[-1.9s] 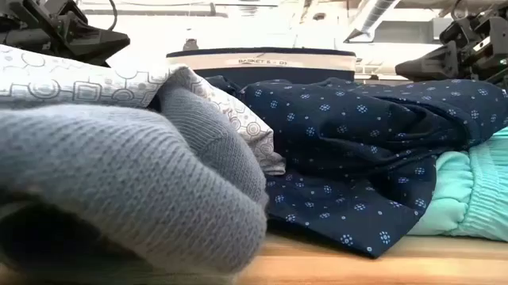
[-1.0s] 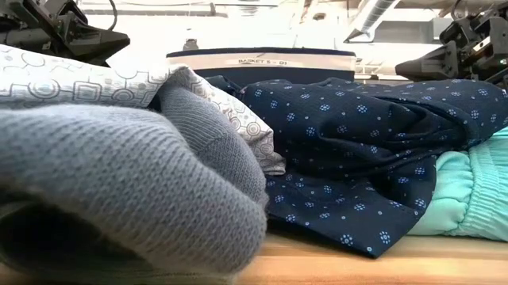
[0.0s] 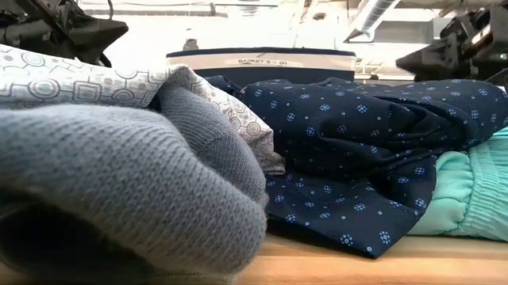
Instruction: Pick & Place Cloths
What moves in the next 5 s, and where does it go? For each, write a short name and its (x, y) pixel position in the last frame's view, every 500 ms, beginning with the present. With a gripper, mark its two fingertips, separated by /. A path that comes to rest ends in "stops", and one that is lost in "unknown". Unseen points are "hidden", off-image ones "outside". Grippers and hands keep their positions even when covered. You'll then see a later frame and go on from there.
navy floral cloth: (361, 154) (361, 154) (361, 154) (361, 154) (361, 154) (361, 154) (357, 149) (337, 125) (292, 64) (338, 44) (355, 69)
robot's left gripper: (127, 26)/(127, 25) (130, 28)/(130, 28) (137, 37)/(137, 36) (134, 31)/(133, 30) (133, 27)/(133, 27) (133, 27)/(133, 27) (131, 26)/(131, 25) stops
robot's right gripper: (392, 62)/(391, 63) (405, 5)/(404, 7) outside (371, 43)/(368, 51) (370, 85)/(355, 99) (352, 121)/(337, 125) (339, 117)/(338, 117) outside outside outside outside

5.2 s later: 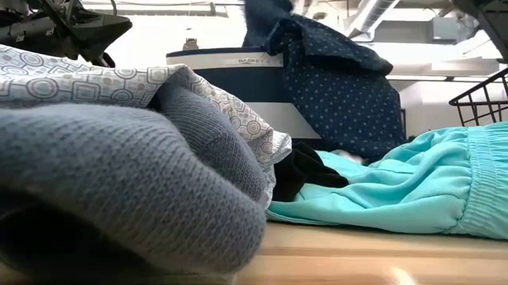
navy floral cloth: (337, 83) (339, 88) (342, 92) (342, 90) (338, 77) (335, 65) (311, 38) (281, 28) hidden hidden hidden
robot's right gripper: outside (271, 48)/(271, 48) (303, 8)/(309, 19) (347, 17)/(358, 27) (363, 70)/(377, 76) (361, 77)/(362, 78) outside (279, 0)/(279, 0) (275, 68)/(275, 68) (276, 80)/(283, 83) outside/(344, 3)

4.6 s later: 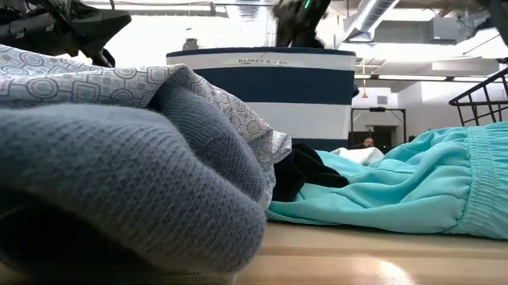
turquoise shorts: (413, 187) (413, 187) (413, 187) (413, 187) (413, 187) (412, 182) (382, 137) (312, 78) (305, 55) (333, 59) (368, 68)
white geometric-patterned cloth: (143, 115) (143, 115) (143, 115) (143, 115) (143, 115) (143, 115) (144, 114) (159, 125) (163, 128) stops
robot's right gripper: (278, 59)/(287, 65) outside outside/(366, 23) (363, 95)/(369, 103) (398, 151)/(398, 147) (402, 153)/(401, 153) (343, 54)/(344, 54) outside outside outside outside

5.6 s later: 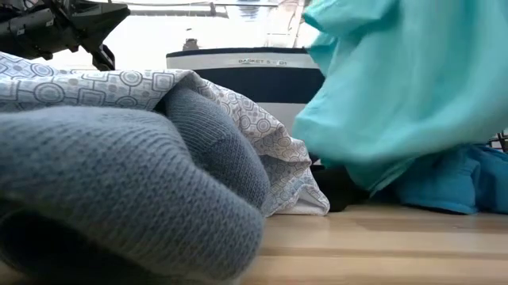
turquoise shorts: (409, 79) (414, 92) (419, 104) (421, 109) (421, 109) (421, 109) (419, 108) (408, 90) (433, 87) (456, 91) (460, 98)
robot's left gripper: (129, 10)/(129, 10) (129, 10)/(129, 10) (129, 10)/(129, 10) (129, 10)/(129, 10) (129, 10)/(129, 10) (129, 10)/(129, 10) (129, 10)/(129, 10) (129, 10)/(129, 10) (130, 12)/(130, 11) (135, 21)/(135, 21) (136, 21)/(136, 21)
robot's right gripper: outside outside outside outside outside (404, 21)/(396, 49) (402, 98)/(385, 108) (398, 67)/(398, 67) outside outside outside

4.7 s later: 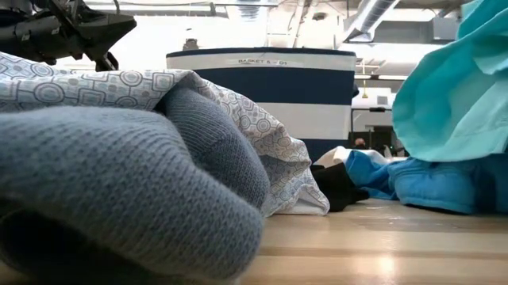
turquoise shorts: (459, 93) (460, 101) (462, 97) (462, 101) (467, 90) (473, 75) (479, 60) (488, 74) (496, 91) stops
robot's left gripper: (136, 22)/(136, 22) (136, 20)/(136, 20) (135, 17)/(135, 17) (136, 16)/(135, 15) stops
robot's right gripper: outside outside outside outside/(504, 33) outside/(483, 122) (498, 71)/(497, 72) outside outside outside outside outside

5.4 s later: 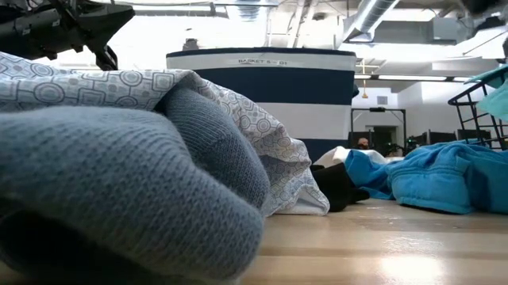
turquoise shorts: (496, 91) (494, 63) hidden hidden hidden hidden hidden hidden hidden hidden hidden
white geometric-patterned cloth: (163, 128) (163, 128) (163, 128) (163, 128) (163, 128) (163, 128) (163, 128) (163, 130) (163, 132) (155, 115) (143, 87)
robot's left gripper: (135, 12)/(135, 11) (135, 11)/(135, 11) (134, 9)/(134, 9) (134, 4)/(133, 3) outside outside (205, 15)/outside (186, 86)/(172, 55) (184, 152)/(176, 143) (177, 143)/(177, 143) outside

